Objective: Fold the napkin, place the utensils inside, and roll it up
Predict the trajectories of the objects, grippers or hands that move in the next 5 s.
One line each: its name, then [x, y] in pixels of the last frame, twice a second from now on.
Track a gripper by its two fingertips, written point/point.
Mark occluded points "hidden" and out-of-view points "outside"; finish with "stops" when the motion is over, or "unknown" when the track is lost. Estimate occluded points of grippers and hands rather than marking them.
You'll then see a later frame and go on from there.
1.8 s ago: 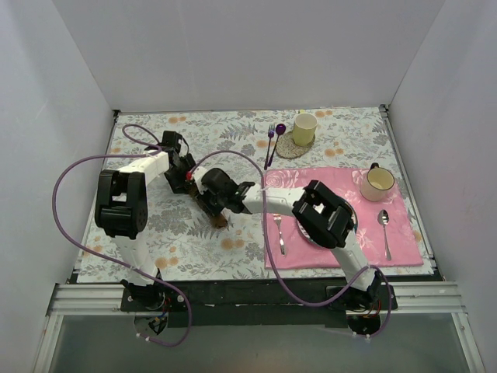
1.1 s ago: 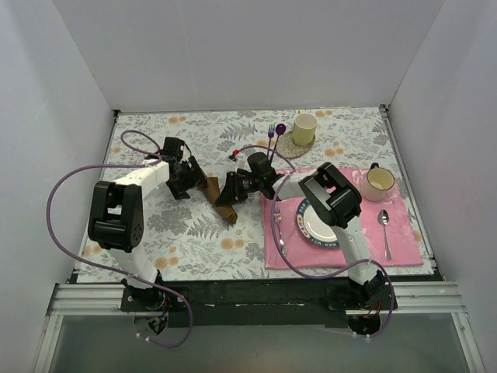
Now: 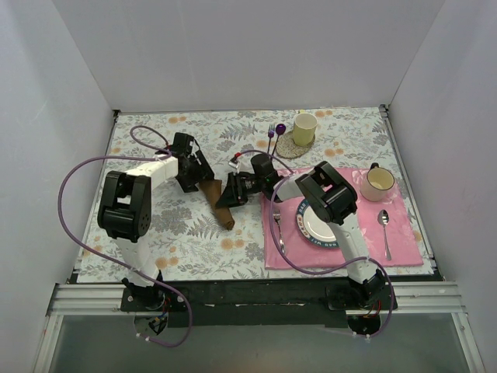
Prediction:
robot's left gripper: [198, 189]/[213, 179] [200, 186]/[206, 183] [201, 186]/[207, 183] [200, 187]/[209, 182] [192, 187]/[209, 178] [201, 191]/[212, 184] [206, 187]/[210, 184] [207, 187]/[211, 185] [208, 187]/[211, 185] [198, 191]/[215, 181] [197, 189]/[214, 179]
robot's right gripper: [216, 206]/[219, 207] [213, 204]/[225, 194] [208, 214]/[220, 197] [212, 212]/[216, 207] [219, 206]/[221, 205] [219, 208]/[220, 209] [216, 204]/[222, 205] [206, 212]/[219, 197] [214, 206]/[222, 196] [218, 202]/[221, 199] [218, 203]/[220, 203]

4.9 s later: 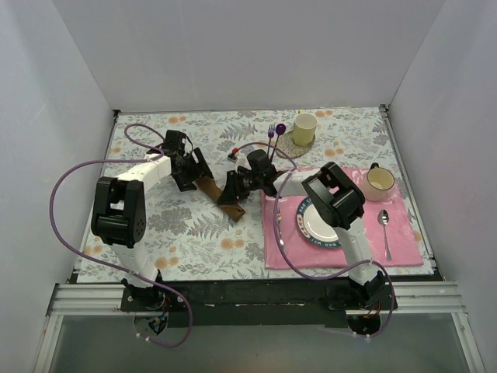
robot's left gripper: [197, 188]/[213, 177] [198, 191]/[209, 185] [200, 189]/[207, 186] [201, 189]/[208, 186] [200, 188]/[213, 181] [196, 187]/[212, 178] [194, 183]/[204, 177] [181, 183]/[200, 172] [193, 198]/[210, 182] [200, 192]/[210, 182] [203, 186]/[209, 182]
robot's right gripper: [218, 203]/[220, 202] [218, 204]/[221, 205] [214, 201]/[226, 193] [211, 209]/[223, 194] [219, 205]/[224, 200] [220, 203]/[224, 199] [220, 202]/[223, 200] [217, 204]/[221, 202] [216, 205]/[219, 204] [216, 205]/[219, 204] [213, 203]/[224, 196]

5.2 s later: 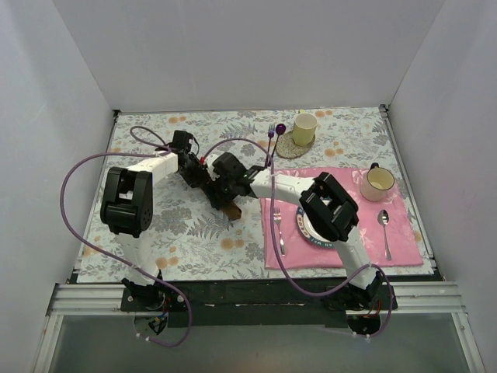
brown rolled napkin: [217, 196] [214, 197] [220, 194] [221, 194] [222, 194] [222, 196] [220, 199] [221, 191] [222, 188] [224, 186] [225, 185]
robot's left gripper: [204, 185]/[210, 180] [206, 186]/[211, 182] [199, 188]/[216, 176] [201, 181]/[218, 168] [203, 184]/[219, 172] [204, 188]/[218, 177] [205, 186]/[213, 181] [208, 179]/[215, 174] [210, 175]/[217, 171] [211, 173]/[218, 169] [210, 172]/[223, 165]
robot's right gripper: [212, 205]/[226, 193] [216, 202]/[224, 191] [220, 198]/[225, 194] [221, 198]/[224, 196] [220, 199]/[224, 197] [219, 200]/[222, 198] [214, 201]/[220, 200] [226, 198]/[239, 193] [226, 201]/[239, 192] [233, 201]/[239, 197] [235, 201]/[240, 197]

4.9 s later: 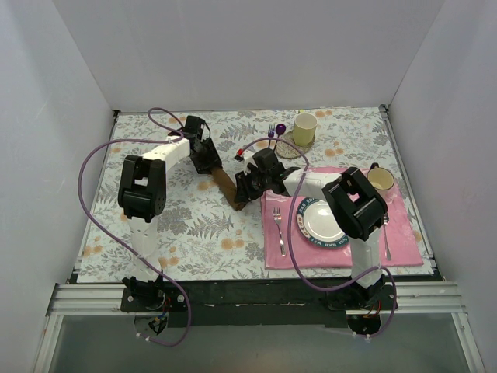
robot's left gripper: [211, 173]/[221, 167] [207, 172]/[223, 164] [199, 177]/[218, 168] [200, 159]/[214, 150] [204, 164]/[216, 155] [202, 163]/[216, 153] [201, 164]/[215, 154] [208, 169]/[223, 158] [209, 180]/[224, 169] [211, 177]/[220, 170] [210, 172]/[216, 169]

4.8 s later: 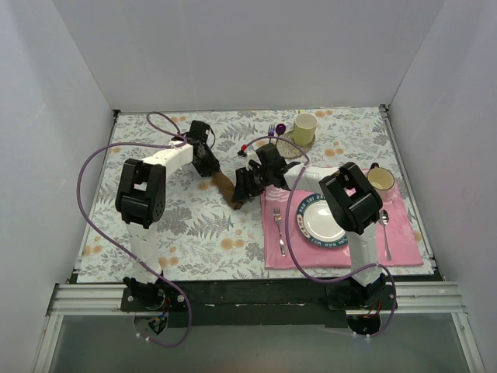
brown rolled napkin: [224, 184] [218, 179] [212, 173] [206, 168] [206, 167] [206, 167] [206, 167] [203, 166] stops
robot's left gripper: [211, 174]/[217, 171] [202, 164]/[207, 162] [199, 158]/[206, 157] [194, 160]/[211, 156] [192, 159]/[213, 154] [185, 141]/[191, 136] [201, 147]/[202, 145] [201, 151]/[201, 150] [200, 150]/[201, 148] [185, 148]/[192, 141] [191, 155]/[199, 147]
robot's right gripper: [232, 200]/[239, 198] [231, 196]/[241, 191] [217, 186]/[222, 185] [214, 186]/[219, 185] [216, 185]/[220, 184] [209, 175]/[211, 175] [202, 184]/[202, 184] [201, 183]/[201, 183] [202, 184]/[202, 184] [199, 180]/[205, 179] [199, 174]/[212, 168]

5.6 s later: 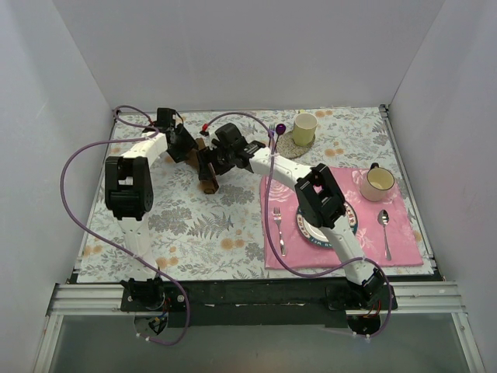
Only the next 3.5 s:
robot's left gripper: [187, 158]/[198, 149] [189, 160]/[199, 151] [189, 160]/[199, 151] [192, 159]/[201, 150] [196, 158]/[204, 149] [195, 158]/[205, 149] [189, 157]/[204, 144] [186, 149]/[203, 135]
robot's right gripper: [200, 178]/[214, 170] [198, 182]/[213, 172] [201, 185]/[215, 176] [206, 180]/[212, 177] [204, 181]/[209, 182] [202, 182]/[210, 182] [202, 183]/[216, 180] [216, 176]/[234, 169]

